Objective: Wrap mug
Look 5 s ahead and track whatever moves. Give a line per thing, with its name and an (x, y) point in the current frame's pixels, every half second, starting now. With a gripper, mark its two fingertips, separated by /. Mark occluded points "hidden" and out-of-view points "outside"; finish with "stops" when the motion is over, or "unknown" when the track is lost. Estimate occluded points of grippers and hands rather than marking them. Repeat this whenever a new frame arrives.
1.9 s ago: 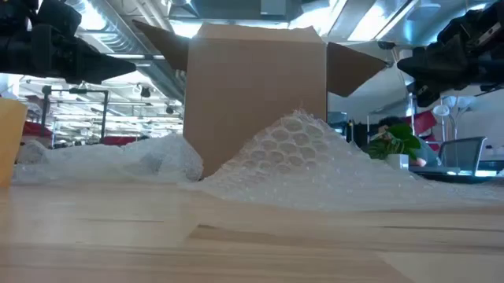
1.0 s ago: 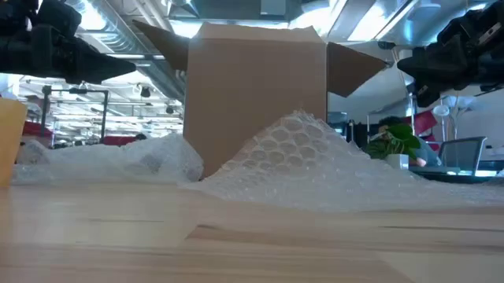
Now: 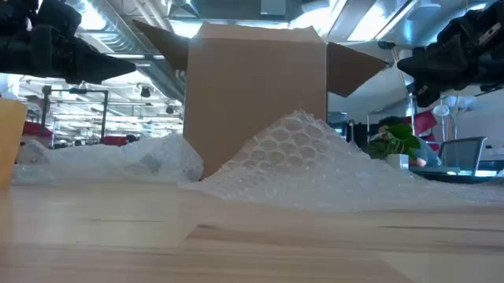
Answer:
bubble wrap sheet: (327, 173) (327, 173) (327, 173) (327, 173) (327, 173) (327, 173) (327, 173) (327, 173) (326, 173) (317, 175) (298, 180)
left gripper: (136, 68)/(134, 67) (136, 68)/(134, 67) (136, 68)/(134, 67) (136, 68)/(134, 67) (139, 69)/(136, 69) (168, 39)/(166, 37) (228, 53)/(231, 50) (252, 117)/(257, 114) (225, 162)/(229, 159) (192, 172)/(197, 169) (186, 161)/(190, 158)

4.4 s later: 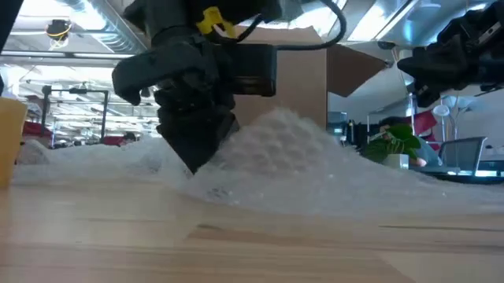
bubble wrap sheet: (321, 175) (302, 179) (283, 184) (266, 189) (260, 192) stops
left gripper: (194, 174)/(198, 171) (187, 163)/(192, 160) (180, 153)/(185, 150) (156, 162)/(161, 159) (107, 182)/(112, 181) (97, 142)/(102, 140) (125, 76)/(129, 73) (129, 62)/(133, 59) stops
right gripper: (398, 64)/(421, 105) (393, 64)/(419, 103) (389, 64)/(416, 101) (394, 55)/(420, 83) (410, 33)/(434, 59) (417, 20)/(445, 63) outside outside outside outside outside

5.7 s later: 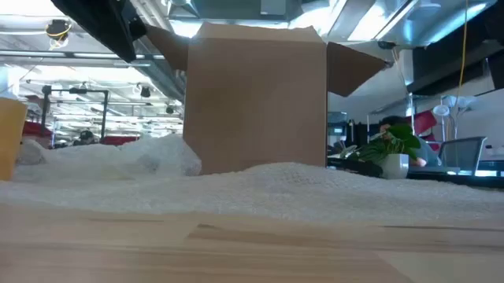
red mug: hidden hidden (429, 89) (310, 101) (288, 114) (285, 134) (283, 137) stops
left gripper: (130, 62)/(134, 59) (130, 62)/(134, 59) (123, 75)/(127, 72) (112, 96)/(116, 93) (85, 92)/(89, 89) (86, 93)/(90, 90) (106, 92)/(109, 88) (126, 91)/(129, 87) (148, 84)/(128, 85) (170, 77)/(126, 84) (183, 88)/(136, 92)
right gripper: outside outside outside (304, 69)/(310, 71) (290, 86)/(295, 88) (284, 106)/(290, 108) (298, 72)/(295, 63) (311, 37)/(299, 17) outside outside outside

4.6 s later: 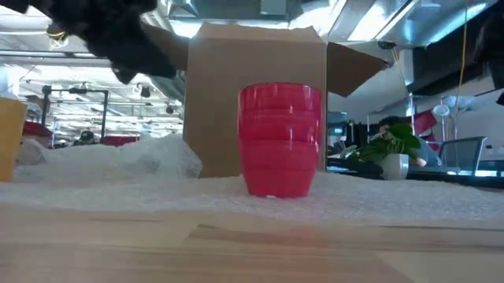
bubble wrap sheet: (261, 197) (261, 197) (261, 197) (263, 194) (286, 180) (287, 161) (276, 144) (273, 137) (275, 135) (276, 134) (259, 143)
left gripper: (174, 75)/(126, 83) (185, 91)/(139, 95) (190, 99)/(145, 100) (189, 99)/(144, 97) (191, 100)/(146, 97) (187, 103)/(144, 98) (183, 107)/(141, 99) (173, 109)/(133, 100) (158, 110)/(122, 100) (144, 111)/(111, 101) (134, 106)/(93, 100)
right gripper: outside outside (502, 169)/(490, 156) outside (466, 139)/(459, 138) (388, 98)/(386, 99) (312, 68)/(315, 71) (282, 60)/(287, 63) (282, 67)/(287, 69) (282, 73)/(287, 75) (280, 95)/(286, 96)

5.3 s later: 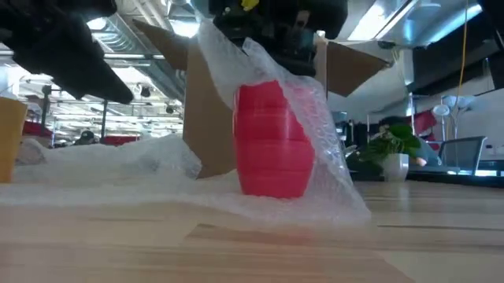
bubble wrap sheet: (240, 153) (256, 138) (276, 134) (269, 145) (260, 149) (260, 149) (263, 153) (266, 153) (206, 145) (189, 141) (179, 146)
red mug: (276, 139) (270, 138) (271, 138) (271, 138) (271, 138) (271, 138) (270, 138) (271, 137) (243, 132) (226, 134) (227, 135)
left gripper: (131, 101)/(80, 99) (178, 92)/(146, 96) (202, 73)/(177, 74) (232, 43)/(181, 69) (235, 53)/(181, 82) (232, 52)/(181, 82) (220, 90)/(167, 100) (194, 58)/(146, 93) (183, 53)/(131, 97) (212, 57)/(151, 101) (208, 70)/(144, 98)
right gripper: (279, 114)/(285, 115) (268, 98)/(274, 99) (269, 85)/(276, 85) (290, 65)/(274, 57) (285, 27)/(272, 24) (282, 16)/(270, 16) (286, 61)/(271, 58) (288, 110)/(276, 106) (254, 108)/(249, 106) (239, 107)/(234, 105) (243, 109)/(238, 107)

